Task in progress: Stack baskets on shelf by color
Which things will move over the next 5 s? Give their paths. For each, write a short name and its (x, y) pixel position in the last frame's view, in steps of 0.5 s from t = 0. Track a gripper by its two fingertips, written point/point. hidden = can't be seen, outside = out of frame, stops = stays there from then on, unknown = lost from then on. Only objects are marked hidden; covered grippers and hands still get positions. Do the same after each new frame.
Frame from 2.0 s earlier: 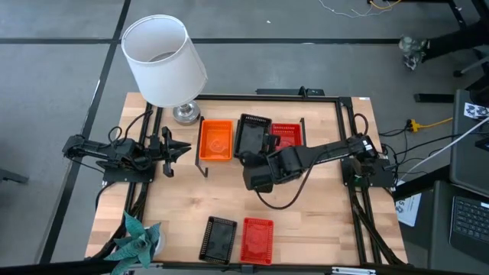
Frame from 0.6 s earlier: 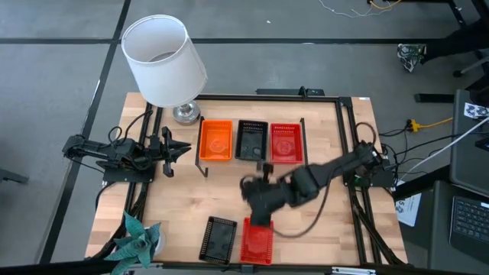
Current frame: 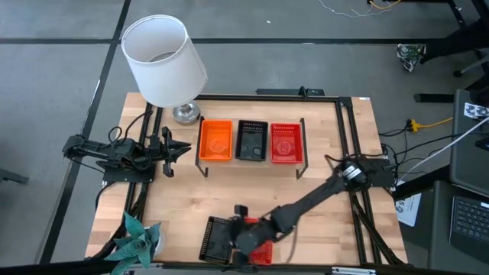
black plastic basket: (219, 240) (219, 240) (219, 240) (220, 244) (229, 232) (248, 197) (259, 155) (254, 136) stops
robot's right gripper: (222, 239)/(223, 232) (220, 223)/(221, 217) (226, 223)/(228, 217) (227, 223)/(227, 223) (231, 221)/(231, 221) (260, 174)/(260, 174) (267, 135)/(267, 135) (262, 115)/(262, 115) (257, 119)/(258, 115) (256, 123)/(257, 117) (263, 159)/(261, 153)

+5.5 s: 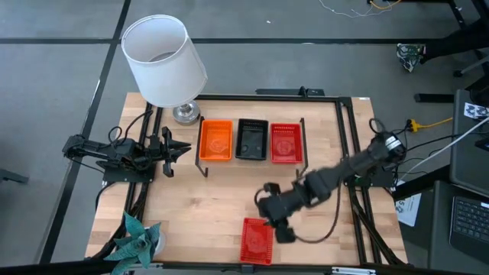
red plastic basket: (257, 241) (258, 241) (259, 241) (257, 242) (265, 212) (280, 158) (296, 123) (313, 116) (315, 92) (308, 105) (300, 117)
robot's right gripper: (263, 223)/(262, 216) (264, 226)/(264, 219) (267, 223)/(268, 217) (265, 225)/(265, 224) (264, 223)/(264, 222) (281, 160)/(281, 159) (319, 106)/(319, 106) (330, 98)/(330, 98) (334, 78)/(334, 78) (309, 76)/(309, 76) (305, 100)/(305, 100)

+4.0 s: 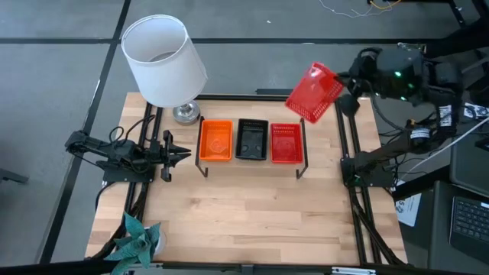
red plastic basket: (315, 92) (308, 105) (300, 117) (295, 131) (292, 137) (289, 137) (288, 139) stops
robot's right gripper: (334, 78)/(334, 78) (309, 76)/(309, 76) (305, 100)/(305, 100) (297, 114)/(297, 114) (295, 120)/(295, 120) (294, 119)/(293, 116) (295, 122)/(294, 119) (295, 121)/(295, 118) (296, 119)/(297, 117) (313, 134)/(314, 131) (311, 156)/(312, 153)

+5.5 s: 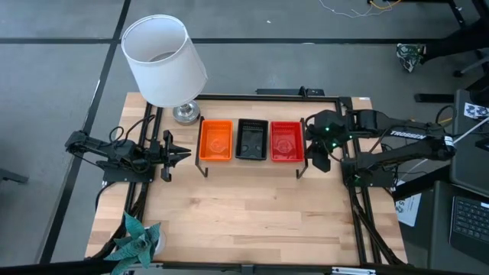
red plastic basket: (287, 141) (287, 141) (292, 142) (304, 147) (316, 148) (320, 149) (322, 151) (317, 151) (309, 150) (303, 150) (301, 151)
red plastic basket: (287, 142) (287, 142) (289, 143) (286, 149) (287, 151) (288, 151) (288, 151) (285, 152) (282, 153) (279, 153) (277, 153)
robot's right gripper: (304, 158)/(305, 155) (310, 162)/(311, 159) (294, 150)/(294, 146) (295, 164)/(295, 160) (304, 159)/(304, 156) (307, 161)/(307, 157) (306, 163)/(306, 159) (302, 165)/(301, 161) (294, 168)/(293, 164) (292, 165)/(291, 162) (289, 168)/(288, 164)

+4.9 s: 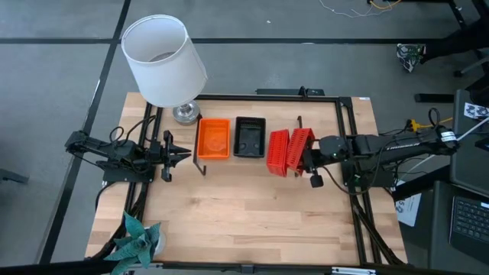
red plastic basket: (301, 151) (300, 150) (300, 150) (300, 150) (300, 150) (300, 150) (299, 150) (299, 150) (288, 149) stops
red plastic basket: (277, 153) (276, 152) (276, 152) (276, 152) (276, 152) (276, 152) (278, 152) (280, 151) (283, 149) (285, 150) (287, 150)
robot's left gripper: (190, 151)/(190, 153) (190, 151)/(190, 153) (190, 151)/(190, 153) (172, 134)/(171, 137) (194, 137)/(194, 140) (256, 140)/(257, 143) (270, 152)/(270, 155) stops

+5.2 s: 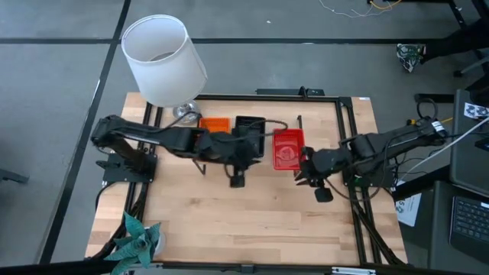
red plastic basket: (288, 148) (286, 143) (284, 141) stops
red plastic basket: (288, 150) (286, 145) (284, 142) stops
robot's left gripper: (263, 156)/(263, 159) (250, 152)/(250, 155) (238, 150)/(238, 153) (195, 163)/(196, 167) (186, 169)/(187, 172) stops
robot's right gripper: (297, 185)/(296, 181) (289, 176)/(289, 173) (289, 175)/(288, 171) (310, 190)/(310, 186) (296, 177)/(296, 173) (286, 168)/(287, 164) (283, 163)/(284, 159) (285, 149)/(286, 145) (289, 130)/(291, 127) stops

